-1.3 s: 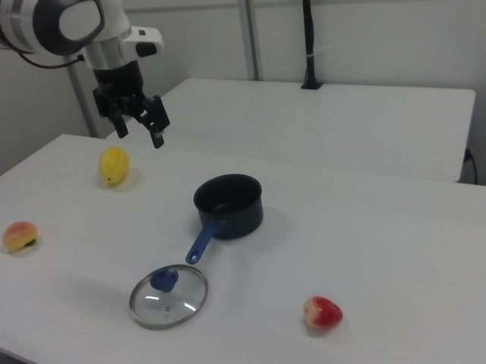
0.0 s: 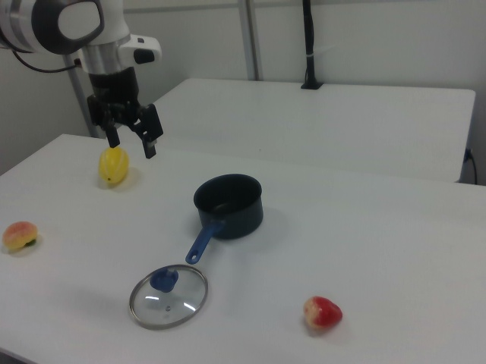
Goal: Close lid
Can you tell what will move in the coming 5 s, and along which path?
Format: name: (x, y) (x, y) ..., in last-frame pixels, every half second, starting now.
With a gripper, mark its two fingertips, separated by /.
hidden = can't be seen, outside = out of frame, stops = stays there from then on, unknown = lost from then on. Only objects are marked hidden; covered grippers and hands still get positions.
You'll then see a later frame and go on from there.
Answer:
gripper: (151, 157)/(118, 147) (134, 180)/(97, 171) (130, 209)/(92, 200) (136, 233)/(98, 226) (152, 247)/(117, 240) (163, 258)/(130, 252) (173, 273)/(141, 269) (176, 280)/(145, 277) (177, 286)/(152, 284) (177, 286)/(155, 284) (166, 287)/(144, 286)

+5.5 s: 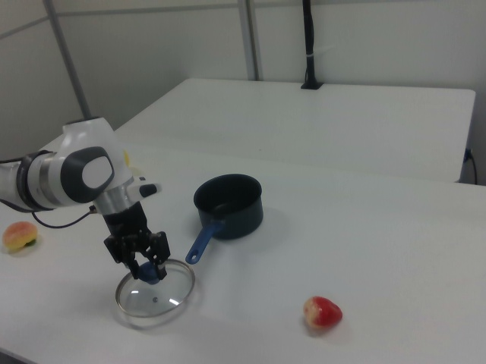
glass lid with blue knob: (155, 288) (146, 259) (136, 229) (147, 210) (176, 199) (204, 189) (219, 185) (224, 187) (225, 189) stops
gripper: (163, 278)/(140, 278) (158, 258)/(136, 259) (143, 226)/(121, 226) (144, 188)/(123, 188) (179, 173)/(158, 172) (217, 176)/(196, 174) (227, 179)/(207, 178) (232, 179)/(212, 178) (232, 182)/(212, 180) stops

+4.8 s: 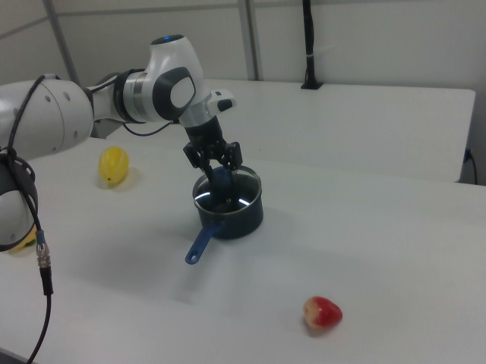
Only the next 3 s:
gripper: (234, 182)/(214, 181) (234, 183)/(214, 182) (239, 181)/(210, 180) (230, 158)/(202, 156) (176, 142)/(152, 132) (156, 148)/(132, 136) (169, 145)/(138, 135)

